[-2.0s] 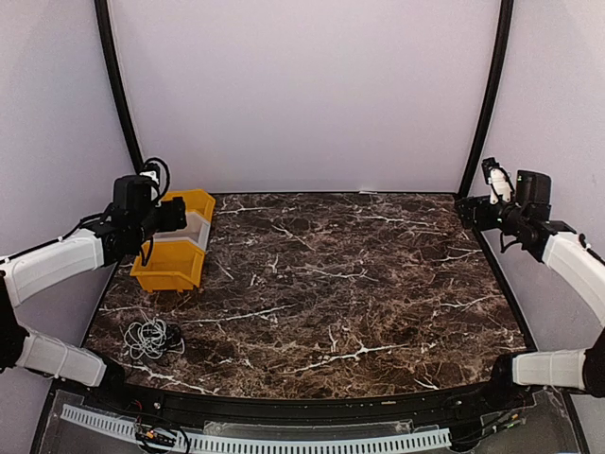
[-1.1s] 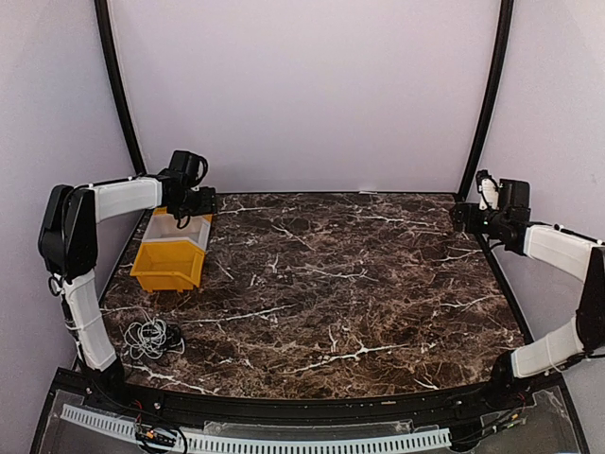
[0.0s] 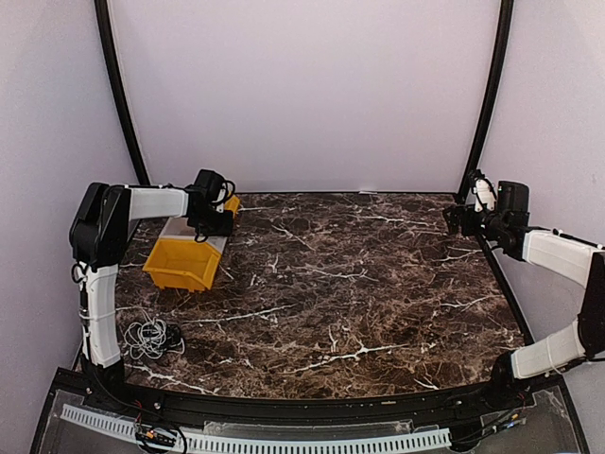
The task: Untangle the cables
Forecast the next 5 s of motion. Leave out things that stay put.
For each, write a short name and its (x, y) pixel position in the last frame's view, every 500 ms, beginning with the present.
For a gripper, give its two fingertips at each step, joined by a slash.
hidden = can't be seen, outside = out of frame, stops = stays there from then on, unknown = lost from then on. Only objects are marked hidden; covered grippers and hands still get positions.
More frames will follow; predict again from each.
yellow and white three-bin tray: (196, 240) (272, 252) (299, 265) (300, 265) (304, 262) (320, 243) stops
thin white cable: (148, 339) (148, 339) (148, 339) (148, 339) (148, 339) (148, 339) (148, 339) (177, 336) (216, 332) (259, 328) (273, 321)
thick white cable: (149, 338) (149, 338) (149, 338) (149, 338) (149, 338) (149, 338) (149, 338) (178, 334) (217, 330) (259, 325) (273, 322)
black cable: (166, 338) (166, 338) (166, 338) (166, 338) (166, 338) (166, 338) (166, 338) (194, 335) (230, 330) (269, 327) (278, 327)
light grey cable: (153, 340) (153, 340) (153, 340) (153, 340) (153, 340) (153, 340) (153, 340) (182, 336) (220, 331) (262, 326) (275, 324)
robot's left gripper: (223, 232)/(233, 232) (298, 260)/(304, 265) (294, 240)/(310, 257) (217, 271)/(235, 271) (230, 271)/(233, 271) (251, 244)/(255, 244) (214, 241)/(244, 242) (150, 316)/(189, 315) (197, 340)/(226, 339) (294, 321)/(321, 330) (231, 286)/(265, 294)
robot's right gripper: (444, 212)/(473, 209) (443, 213)/(472, 209) (441, 213)/(469, 208) (432, 224)/(456, 212) (430, 225)/(453, 212) (428, 229)/(450, 215) (419, 242)/(437, 226) (406, 251)/(421, 230) (400, 257)/(414, 234) (399, 251)/(412, 229) (339, 273)/(339, 259)

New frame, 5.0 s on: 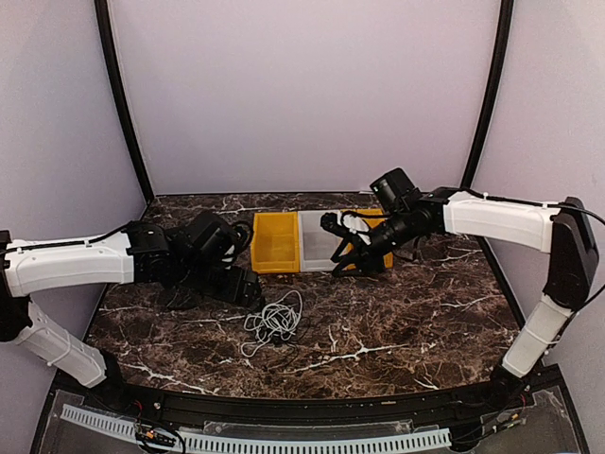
thin white cable: (274, 321) (274, 321) (274, 321) (274, 312) (286, 307) (295, 272) (307, 256) (304, 272) (300, 283) (298, 287) (297, 291)
thick white cable: (273, 322) (273, 322) (273, 322) (272, 316) (285, 312) (289, 310) (292, 315) (289, 323) stops
black cable: (278, 327) (278, 327) (278, 327) (282, 326) (297, 318) (308, 318) (314, 328) (315, 338) stops
light grey cable: (275, 323) (275, 323) (275, 323) (274, 319) (286, 315) (291, 313) (294, 319) (291, 326) stops
robot's left gripper: (227, 286)/(260, 293) (218, 268)/(248, 263) (217, 271)/(246, 265) (244, 271)/(268, 275) (282, 286)/(300, 290) (283, 295)/(289, 296) (243, 302)/(248, 304) (246, 267)/(266, 275) (300, 260)/(317, 272) (275, 256)/(298, 262) (258, 248)/(279, 262)
robot's right gripper: (334, 275)/(334, 261) (300, 298)/(303, 287) (293, 302)/(293, 300) (286, 280)/(286, 280) (279, 266)/(279, 266) (298, 183)/(298, 183) (345, 132)/(344, 132) (322, 205)/(322, 205) (303, 227)/(303, 227) stops

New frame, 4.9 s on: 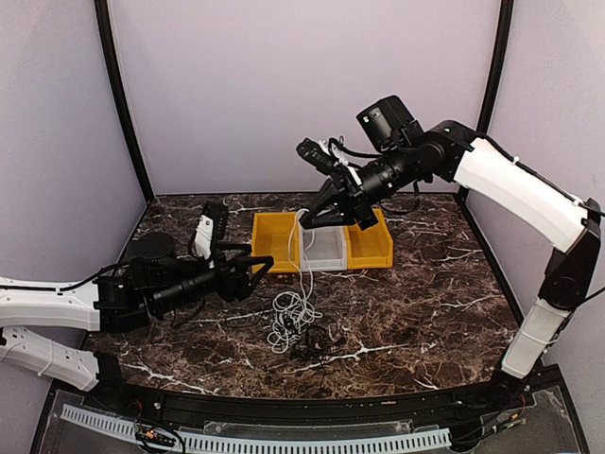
thin white cable: (297, 291) (299, 291) (330, 213) (378, 134) (415, 145) (411, 161) (392, 180) (382, 185) (391, 172) (392, 189) (381, 174)
black cable: (315, 340) (315, 340) (315, 340) (313, 338) (304, 334) stops
light grey cable: (290, 328) (290, 328) (291, 329) (291, 329) (283, 326) (278, 325) stops
robot's left gripper: (252, 248)/(272, 261) (291, 233)/(313, 244) (307, 287)/(326, 295) (287, 298)/(307, 305) (257, 300)/(277, 307) (255, 271)/(278, 279) (239, 259)/(264, 264) (234, 261)/(259, 266) (234, 262)/(259, 267) (237, 267)/(262, 273) (237, 266)/(262, 272)
robot's right gripper: (303, 225)/(303, 224) (304, 222)/(304, 222) (341, 114)/(341, 114) (425, 29)/(425, 29) (453, 29)/(453, 28) (419, 93)/(420, 93) (404, 104)/(405, 104) (396, 107)/(396, 107) (408, 83)/(409, 83) (416, 87)/(416, 87) (400, 94)/(400, 93)

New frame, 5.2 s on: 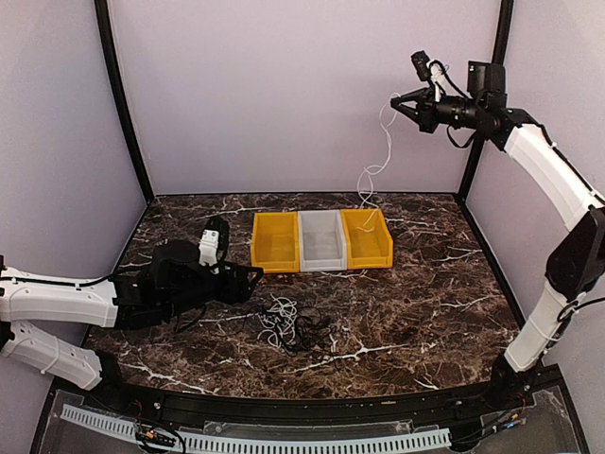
thin white cable: (376, 168) (370, 206) (364, 232) (365, 243) (368, 233) (367, 235) (366, 241) stops
robot's left gripper: (237, 266)/(262, 272) (235, 273)/(261, 278) (237, 277)/(262, 282) (234, 277)/(260, 282) (225, 264)/(261, 268) (222, 245)/(259, 248) (223, 246)/(260, 251) (217, 251)/(252, 256) (216, 282)/(245, 280) stops
robot's right gripper: (392, 104)/(392, 104) (382, 150)/(382, 150) (363, 192)/(363, 192) (362, 223)/(363, 223) (368, 214)/(379, 206) (354, 199)/(359, 193) (360, 218)/(366, 208) (339, 241)/(343, 230) (289, 299)/(289, 293) (272, 291)/(273, 284) (269, 294)/(269, 293)

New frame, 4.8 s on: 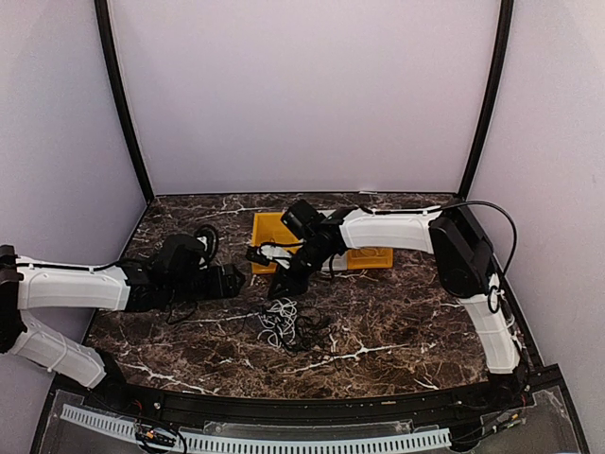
thick white cable: (279, 322) (279, 318) (277, 303) (283, 283) (301, 235) (316, 259) (324, 295) (330, 306) (331, 306) (328, 298) (308, 239)
robot's left gripper: (215, 282)/(244, 278) (222, 278)/(249, 276) (259, 257)/(274, 268) (286, 259)/(291, 263) (277, 282)/(281, 284) (268, 288)/(270, 289) (275, 290)/(276, 290) (279, 293)/(280, 293) (279, 293)/(279, 293) (277, 297)/(277, 297) (269, 315)/(269, 315)
robot's right gripper: (270, 298)/(271, 294) (267, 279)/(267, 278) (265, 244)/(265, 243) (263, 232)/(263, 231) (308, 109)/(308, 109) (370, 145)/(370, 144) (412, 265)/(417, 252) (346, 291)/(347, 278) (341, 310)/(342, 296) (338, 293)/(338, 292) (336, 171)/(336, 170)

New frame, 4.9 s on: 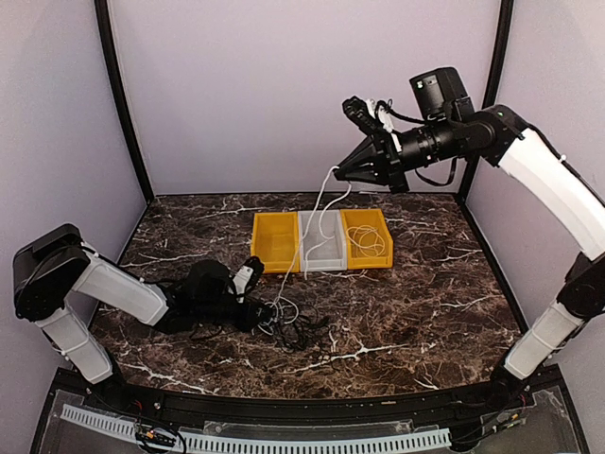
thick white cable: (304, 246) (338, 191) (395, 161) (449, 134) (445, 136) (418, 147) (409, 168) (409, 148) (408, 131) (393, 159) (378, 186)
light grey cable: (272, 318) (266, 315) (263, 316) (256, 319) (252, 318) (251, 315) (252, 313) stops
robot's left gripper: (271, 312)/(272, 312) (260, 322)/(260, 322) (254, 325)/(255, 325) (242, 328)/(243, 328) (238, 322)/(248, 325) (233, 320)/(253, 324) (228, 320)/(253, 323) stops
robot's right gripper: (336, 176)/(336, 175) (379, 98)/(379, 97) (427, 57)/(428, 56) (447, 42)/(447, 42) (452, 54)/(453, 54) (442, 58)/(443, 58) (408, 91)/(408, 91) (412, 76)/(412, 75) (420, 48)/(420, 48) (413, 65)/(413, 64) (392, 98)/(392, 98)

